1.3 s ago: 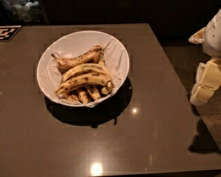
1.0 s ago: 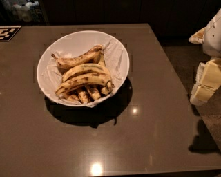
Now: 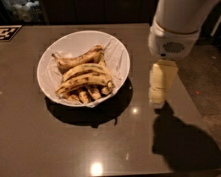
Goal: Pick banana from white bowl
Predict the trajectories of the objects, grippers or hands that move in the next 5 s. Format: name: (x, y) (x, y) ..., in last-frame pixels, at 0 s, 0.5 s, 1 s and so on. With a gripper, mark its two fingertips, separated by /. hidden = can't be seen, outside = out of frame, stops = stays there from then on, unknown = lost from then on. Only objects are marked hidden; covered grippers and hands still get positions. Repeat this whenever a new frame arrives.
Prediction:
robot gripper with yellow fingers: (156, 106)/(157, 44) (142, 105)/(144, 44) (129, 103)/(130, 44) (117, 99)/(118, 46) (110, 97)/(111, 49) (105, 96)/(105, 52) (101, 93)/(101, 60) (98, 89)/(98, 67) (97, 89)/(97, 69) (97, 90)/(97, 70) (97, 91)/(97, 72)

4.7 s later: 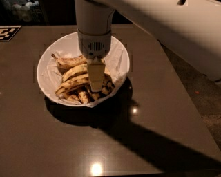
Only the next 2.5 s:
brown-spotted yellow banana: (85, 81) (85, 81) (85, 82) (87, 83) (88, 84) (89, 84)
robot gripper with yellow fingers: (96, 90)/(96, 71) (98, 91)/(98, 72) (99, 92)/(99, 74) (101, 90)/(101, 72) (103, 88)/(103, 71) (104, 87)/(105, 70)

